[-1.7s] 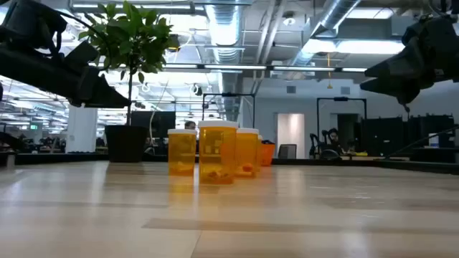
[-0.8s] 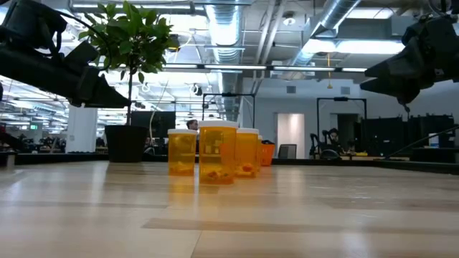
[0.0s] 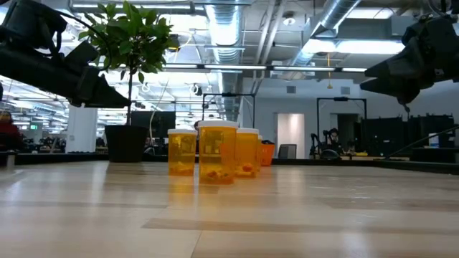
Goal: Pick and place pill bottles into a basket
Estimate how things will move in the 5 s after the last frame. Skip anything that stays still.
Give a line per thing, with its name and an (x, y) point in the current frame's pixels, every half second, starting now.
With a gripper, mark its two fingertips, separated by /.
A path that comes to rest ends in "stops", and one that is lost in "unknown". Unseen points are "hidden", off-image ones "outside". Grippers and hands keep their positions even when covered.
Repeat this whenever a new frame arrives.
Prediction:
robot's right gripper: (366, 76)/(361, 87) (366, 76)/(361, 86) (361, 53)/(358, 69) (364, 17)/(365, 33) (325, 72)/(329, 85) (302, 80)/(307, 89) (278, 92)/(287, 98) (277, 112)/(286, 116) (279, 130)/(286, 131) (267, 133)/(273, 133) (260, 138)/(265, 138)

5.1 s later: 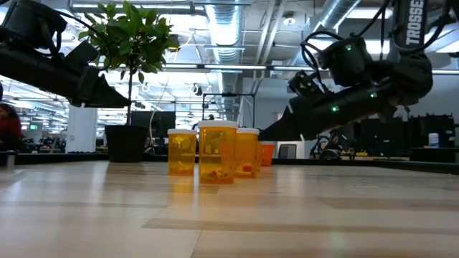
amber pill bottle with white cap: (252, 153) (252, 153) (251, 153) (250, 153) (250, 153) (249, 152) (245, 144) (245, 131) (246, 113) (252, 98) (256, 101)
robot's right gripper: (259, 138)/(263, 138) (257, 138)/(260, 138) (251, 140)/(253, 139) (246, 141)/(249, 139) (246, 141)/(249, 139) (246, 141)/(249, 139) (240, 133)/(244, 133) (238, 125)/(242, 125) (243, 99)/(247, 99) (248, 88)/(252, 89) (260, 91)/(265, 92)

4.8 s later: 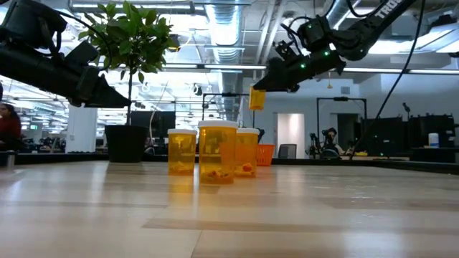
amber pill bottle with white cap: (257, 97) (255, 109) (253, 120) (252, 130) (254, 133) (257, 135) (259, 138) (258, 137) (256, 144) (255, 149) (255, 150)
robot's right gripper: (254, 88)/(259, 90) (264, 92)/(269, 93) (251, 109)/(256, 110) (247, 123)/(252, 123) (253, 130)/(259, 131) (254, 131)/(260, 132) (255, 133)/(261, 134) (254, 133)/(261, 134) (252, 143)/(260, 144) stops

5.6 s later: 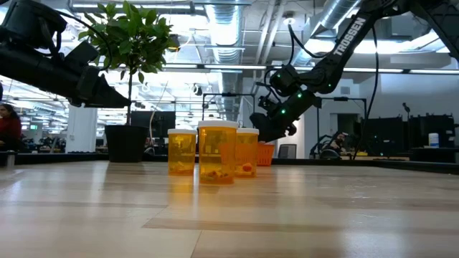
robot's right gripper: (250, 143)/(259, 143) (250, 142)/(259, 141) (244, 133)/(253, 132) (231, 104)/(237, 106) (259, 83)/(261, 89) (300, 76)/(297, 84) (296, 92)/(292, 98) (280, 115)/(275, 119) (263, 131)/(257, 132) (253, 132)/(248, 133) (247, 136)/(243, 135)

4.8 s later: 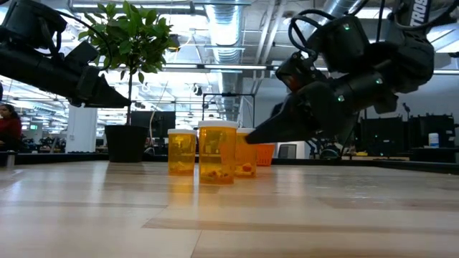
amber pill bottle with white cap: (245, 153) (244, 152) (244, 152) (238, 146) (232, 137) (245, 103) (258, 92) (262, 114) (260, 128) (261, 132) (263, 136)
robot's right gripper: (250, 139)/(246, 138) (244, 138)/(241, 137) (243, 139)/(241, 138) (237, 133)/(236, 133) (228, 128)/(230, 128) (240, 91)/(244, 94) (257, 84)/(260, 86) (258, 106)/(261, 107) (256, 125)/(260, 126) (257, 125)/(262, 127) (258, 130)/(263, 131)

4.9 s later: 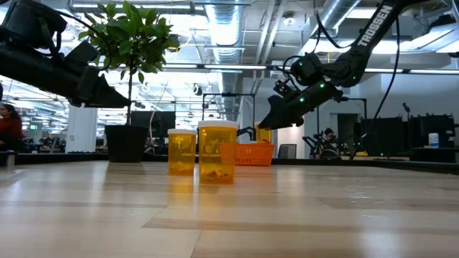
amber pill bottle with white cap: (263, 133) (261, 148) (261, 150) stops
robot's left gripper: (123, 107)/(130, 105) (123, 107)/(130, 105) (123, 107)/(130, 105) (123, 106)/(130, 105) (123, 107)/(130, 105) (123, 107)/(130, 105) (123, 107)/(130, 105) (123, 107)/(130, 105) (123, 107)/(130, 105) (124, 106)/(130, 104) (133, 96)/(134, 88)
robot's right gripper: (259, 127)/(264, 129) (257, 142)/(262, 142) (257, 143)/(261, 144) (256, 144)/(262, 144) (257, 143)/(263, 143) (263, 120)/(268, 121) (288, 66)/(291, 70) (326, 53)/(328, 58) (337, 78)/(343, 81) (339, 93)/(346, 96) (340, 98)/(347, 101)

